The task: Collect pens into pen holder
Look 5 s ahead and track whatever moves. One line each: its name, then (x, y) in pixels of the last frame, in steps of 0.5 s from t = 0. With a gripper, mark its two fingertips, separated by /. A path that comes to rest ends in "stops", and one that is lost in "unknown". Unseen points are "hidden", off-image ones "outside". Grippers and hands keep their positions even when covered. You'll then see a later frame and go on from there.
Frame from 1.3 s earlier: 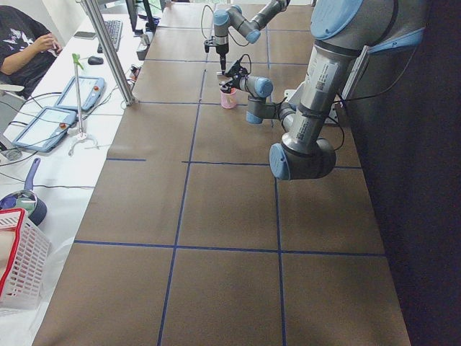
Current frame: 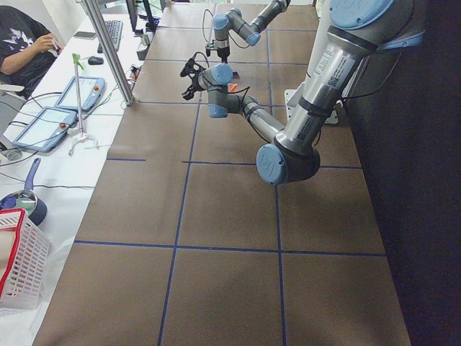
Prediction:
purple pen: (228, 74) (228, 74) (228, 74) (228, 74) (226, 70) (221, 64) (212, 55) (209, 55) (212, 60) (217, 66) (221, 71)
robot's left gripper: (183, 96)/(192, 81) (179, 99)/(188, 84) (179, 99)/(187, 84) (178, 98)/(186, 83) (178, 98)/(186, 82) (179, 103)/(187, 87) (180, 131)/(185, 115) (161, 165)/(170, 149) (144, 209)/(158, 191) (144, 242)/(160, 221) (145, 249)/(162, 227)
robot's right gripper: (226, 77)/(226, 69) (226, 76)/(226, 72) (227, 76)/(227, 72) (227, 75)/(227, 74) (226, 74)/(226, 73) (219, 65)/(220, 64) (211, 56)/(211, 55) (207, 56)/(207, 55) (209, 66)/(209, 65) (210, 66)/(210, 65) (217, 71)/(217, 70)

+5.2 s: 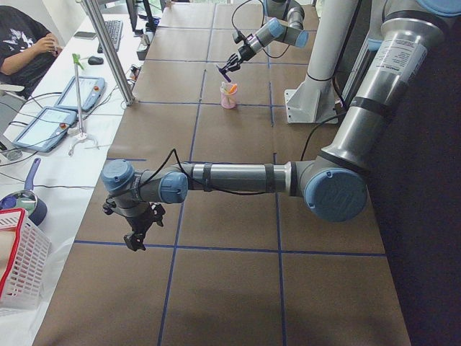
purple pen: (223, 74) (228, 79) (228, 84) (227, 88) (226, 92) stops
robot's left gripper: (145, 248)/(161, 227) (144, 249)/(161, 227) (144, 249)/(161, 227) (144, 249)/(160, 227) (144, 249)/(160, 227) (143, 249)/(160, 227) (143, 252)/(159, 230) (154, 267)/(169, 243) (180, 272)/(194, 248) (186, 271)/(198, 246) (186, 270)/(198, 246)
robot's right gripper: (221, 73)/(221, 72) (227, 80)/(227, 79) (228, 83)/(228, 81) (227, 82)/(226, 80) (224, 81)/(224, 76) (218, 77)/(216, 68) (206, 59)/(205, 50) (208, 37)/(207, 29) (216, 22)/(215, 15) (220, 13)/(219, 7) (221, 7)/(221, 2)

